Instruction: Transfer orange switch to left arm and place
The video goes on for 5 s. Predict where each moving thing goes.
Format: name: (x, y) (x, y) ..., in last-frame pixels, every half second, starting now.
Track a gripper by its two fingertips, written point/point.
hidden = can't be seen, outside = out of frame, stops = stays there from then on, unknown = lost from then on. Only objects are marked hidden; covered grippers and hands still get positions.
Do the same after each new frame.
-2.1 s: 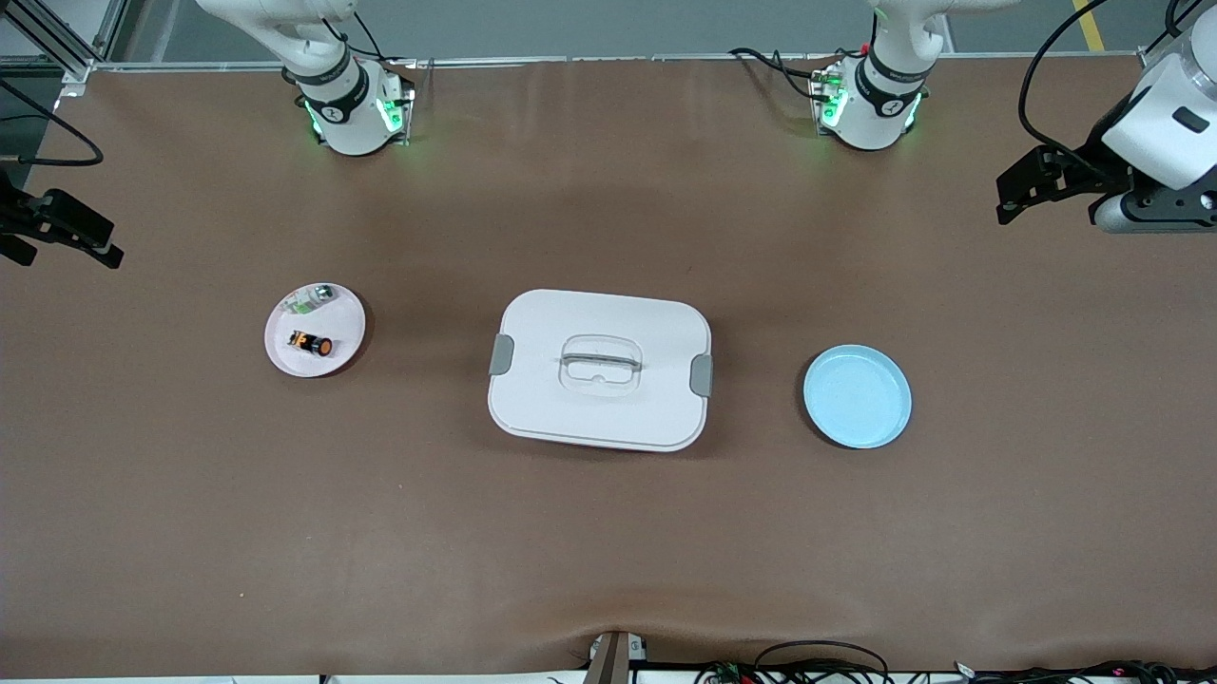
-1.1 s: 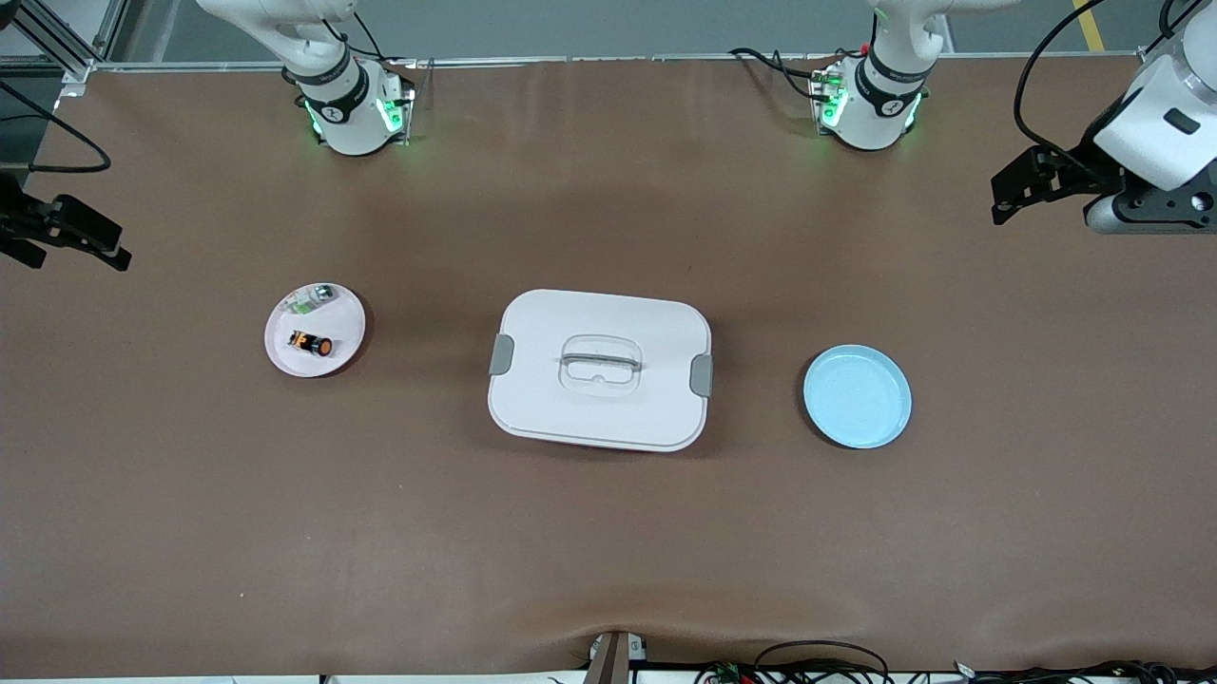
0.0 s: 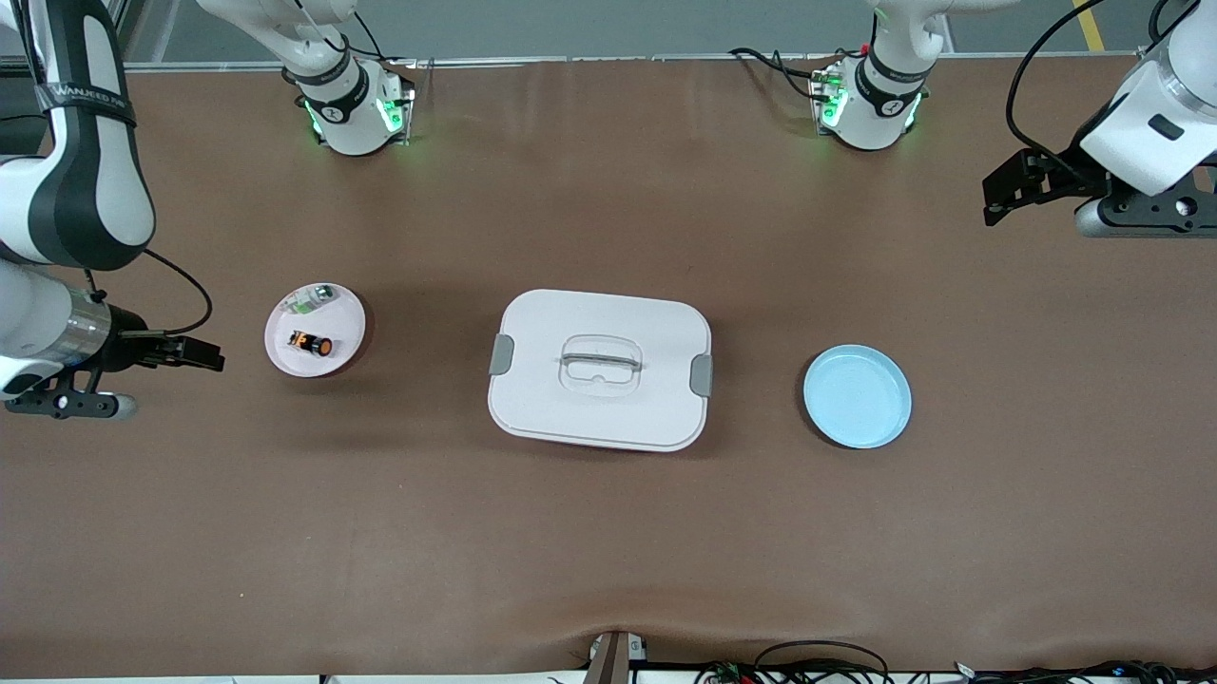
orange and black switch: (312, 344) (312, 344) (312, 344) (312, 344) (312, 344) (312, 344) (312, 344) (312, 342) (315, 334) (360, 303) (415, 266)
robot's right gripper: (156, 361)/(217, 364) (185, 343)/(243, 346) (234, 337)/(283, 342) (258, 332)/(302, 339) (270, 333)/(313, 341) (282, 337)/(324, 345) (287, 339)/(330, 347) (298, 341)/(330, 347) (300, 335)/(332, 340) (274, 301)/(311, 307) (306, 260)/(347, 278)

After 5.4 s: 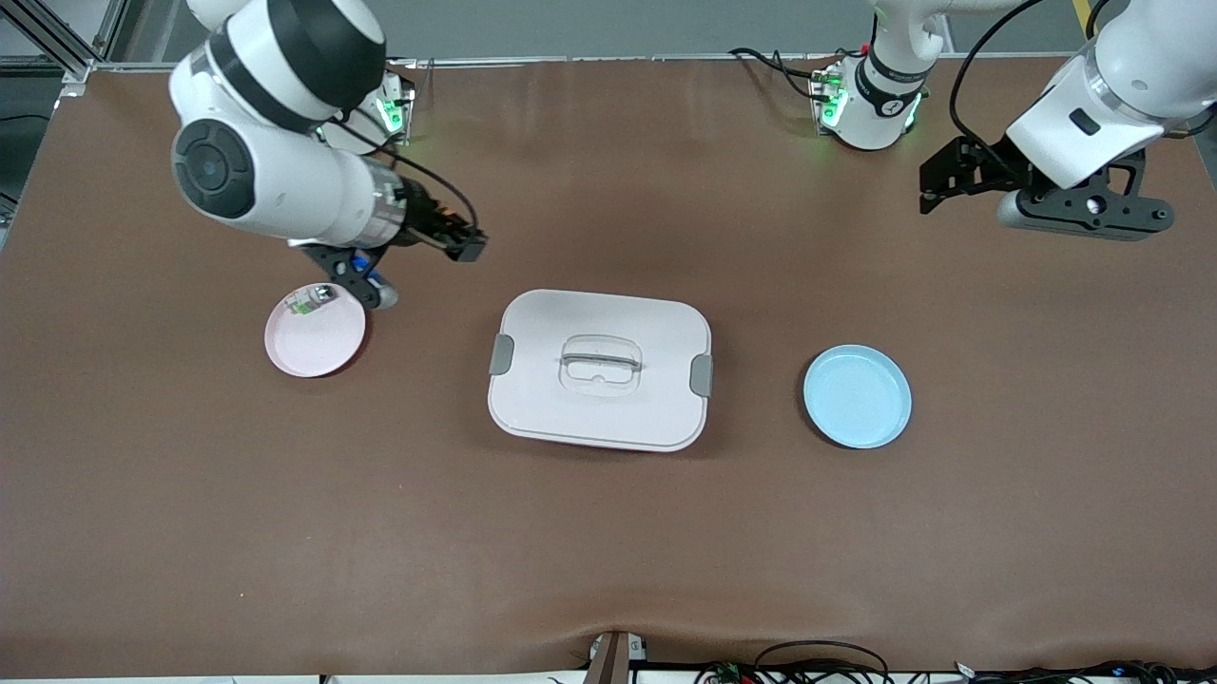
orange and black switch: (462, 236) (541, 236) (621, 237) (672, 237) (673, 237) (673, 237) (673, 237) (681, 241) (724, 266) (802, 319) (880, 372)
robot's left gripper: (927, 208)/(1006, 218) (858, 229)/(922, 246) (797, 236)/(847, 254) (735, 240)/(781, 257) (710, 242)/(751, 259) (682, 253)/(719, 268) (669, 266)/(690, 274) (670, 266)/(690, 274) (717, 295)/(738, 302) (793, 333)/(817, 340) (866, 367)/(889, 382)
robot's right gripper: (442, 212)/(478, 241) (554, 221)/(578, 261) (649, 227)/(665, 271) (688, 233)/(701, 277) (688, 234)/(702, 278) (689, 233)/(702, 278) (689, 233)/(702, 277) (689, 234)/(702, 278) (686, 233)/(703, 291) (663, 240)/(686, 295) (513, 233)/(556, 276)

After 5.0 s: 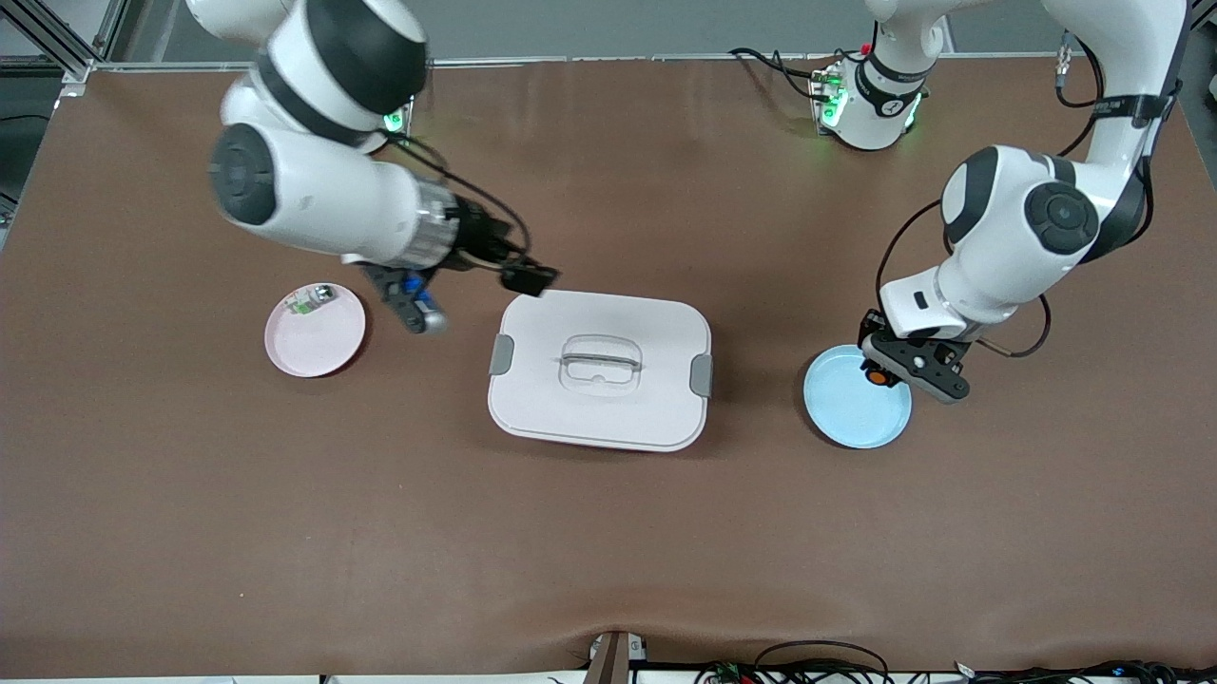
orange and black switch: (880, 372) (873, 374) (859, 385) (857, 390) stops
robot's left gripper: (866, 367)/(889, 382) (884, 380)/(901, 399) (855, 384)/(869, 403) (845, 392)/(856, 412) (858, 392)/(894, 435) (903, 373)/(963, 405) (917, 354)/(991, 366) (958, 328)/(1042, 336) (993, 259)/(1081, 260) (997, 209)/(1084, 210) (1015, 201)/(1102, 199)
robot's right gripper: (512, 233)/(554, 276) (348, 245)/(408, 262) (214, 257)/(278, 261) (138, 253)/(204, 255) (96, 243)/(165, 246) (53, 244)/(126, 249) (21, 234)/(98, 240) (21, 216)/(100, 221) (24, 219)/(103, 223) (31, 223)/(109, 227) (40, 222)/(120, 225)

